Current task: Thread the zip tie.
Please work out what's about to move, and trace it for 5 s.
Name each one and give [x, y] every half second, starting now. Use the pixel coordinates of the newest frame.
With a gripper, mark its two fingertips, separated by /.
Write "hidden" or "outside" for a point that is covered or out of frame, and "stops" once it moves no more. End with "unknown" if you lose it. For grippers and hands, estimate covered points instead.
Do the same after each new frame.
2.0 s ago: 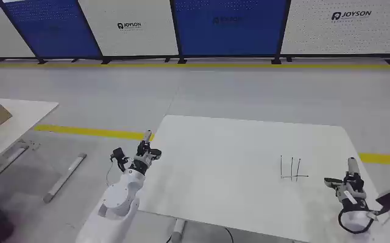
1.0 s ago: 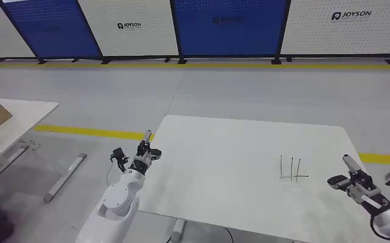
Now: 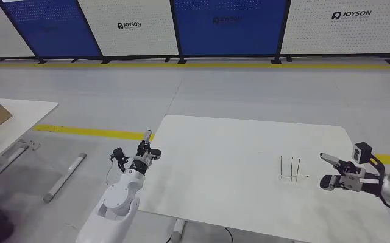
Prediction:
robot's right gripper: [321, 154]/[320, 182] [318, 157]/[319, 185] [318, 168]/[325, 186] [318, 171]/[327, 186] [309, 170]/[318, 186] [304, 169]/[315, 186] [291, 160]/[309, 178] [291, 162]/[309, 179] [300, 166]/[314, 181] [300, 171]/[308, 180] [302, 174]/[307, 179]

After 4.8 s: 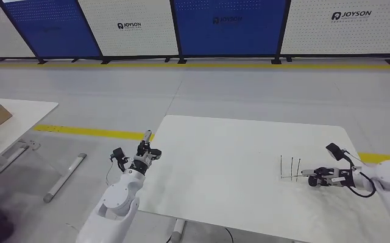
black zip tie: [295, 177] [295, 177] [295, 177] [300, 169] [296, 166] [275, 165] [264, 163] [264, 163] [245, 160] [242, 154] [238, 152]
robot's left gripper: [157, 150]/[149, 130] [157, 150]/[149, 130] [157, 150]/[149, 130] [157, 150]/[149, 130] [157, 150]/[149, 130] [157, 150]/[149, 130] [162, 142]/[158, 126] [186, 146]/[198, 133] [203, 154]/[213, 142] [211, 157]/[219, 143] [223, 166]/[229, 152]
robot's right gripper: [301, 172]/[308, 181] [302, 174]/[307, 179] [305, 176]/[305, 177] [310, 170]/[310, 170] [310, 169]/[310, 169] [276, 163]/[276, 164] [275, 164]/[275, 164] [275, 164]/[275, 164] [255, 161]/[255, 161] [249, 162]/[249, 162] [246, 155]/[246, 155]

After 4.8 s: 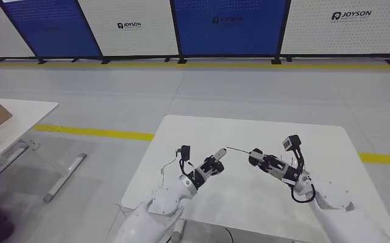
black zip tie: [239, 150] [236, 154] [232, 158] [230, 158] [230, 158] [230, 158] [229, 157] [230, 159] [230, 158] [229, 158] [225, 157]
robot's left gripper: [220, 163]/[225, 149] [225, 167]/[231, 153] [232, 161]/[234, 145] [232, 161]/[234, 145] [230, 161]/[231, 143] [231, 161]/[233, 147] [235, 155]/[235, 154] [235, 158]/[236, 154] [234, 157]/[235, 155] [235, 157]/[235, 157] [226, 153]/[226, 153]
robot's right gripper: [248, 153]/[248, 153] [246, 155]/[246, 155] [245, 157]/[245, 157] [240, 161]/[240, 161] [240, 161]/[240, 161] [240, 161]/[240, 161] [240, 161]/[240, 161] [240, 161]/[240, 161] [240, 161]/[240, 161] [239, 162]/[239, 162] [263, 151]/[255, 165]

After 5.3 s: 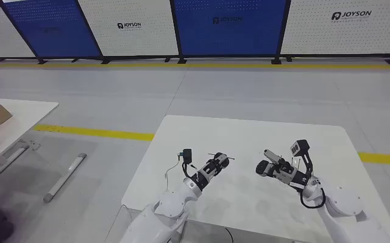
black zip tie: [221, 156] [227, 163] [227, 163] [222, 152] [219, 150] [225, 158] [229, 154] [236, 162] [241, 170] stops
robot's left gripper: [226, 154]/[226, 154] [233, 161]/[233, 161] [232, 161]/[233, 161] [228, 153]/[228, 153] [225, 146]/[225, 146] [229, 158]/[229, 158] [234, 148]/[234, 148] [240, 157]/[240, 157] [248, 170]/[248, 170] stops
robot's right gripper: [266, 151]/[256, 166] [262, 156]/[266, 171] [264, 154]/[267, 169] [264, 154]/[267, 169] [264, 154]/[267, 169] [264, 154]/[267, 169] [264, 154]/[267, 169] [264, 154]/[267, 169] [264, 154]/[267, 169] [268, 158]/[283, 166] [271, 152]/[295, 161]

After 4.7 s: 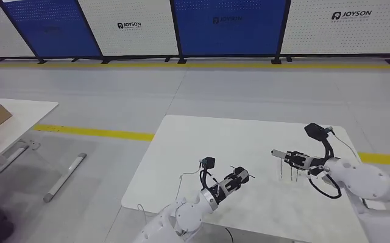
robot's left gripper: [248, 170]/[248, 170] [241, 164]/[241, 164] stops
robot's right gripper: [271, 152]/[296, 161] [271, 152]/[295, 161] [271, 150]/[298, 157] [270, 148]/[300, 156] [265, 151]/[294, 160] [272, 153]/[302, 162] [278, 159]/[312, 165] [277, 161]/[312, 163] [278, 163]/[315, 163] [280, 167]/[311, 167] [288, 169]/[301, 170]

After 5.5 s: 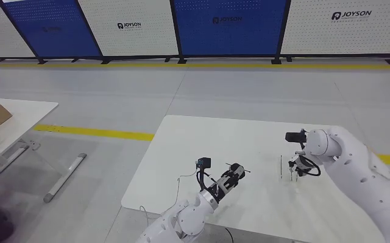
robot's right gripper: [288, 171]/[298, 172] [288, 171]/[296, 172] [287, 169]/[295, 170] [283, 164]/[295, 165] [287, 157]/[305, 158] [286, 164]/[311, 163] [276, 168]/[298, 166] [273, 164]/[294, 164] [273, 165]/[289, 163] [266, 173]/[281, 169] [277, 165]/[300, 166]

